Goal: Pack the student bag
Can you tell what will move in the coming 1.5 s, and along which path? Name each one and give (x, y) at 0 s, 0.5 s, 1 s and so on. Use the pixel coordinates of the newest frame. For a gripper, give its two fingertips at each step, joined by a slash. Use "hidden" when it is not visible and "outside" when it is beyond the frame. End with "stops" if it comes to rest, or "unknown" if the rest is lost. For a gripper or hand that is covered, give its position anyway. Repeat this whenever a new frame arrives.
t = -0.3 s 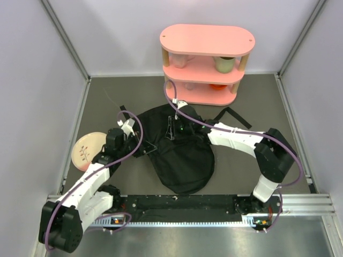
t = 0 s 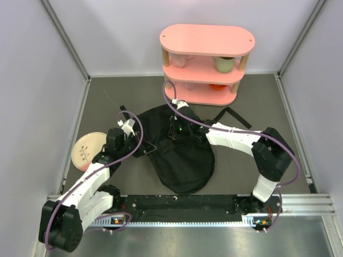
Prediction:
robot's left gripper: (155, 148)/(156, 147) (152, 148)/(156, 146) (136, 144)/(150, 140) (126, 142)/(141, 137)
robot's right gripper: (170, 134)/(170, 134) (198, 127)/(201, 127) (209, 130)/(226, 132) (222, 126)/(239, 130)

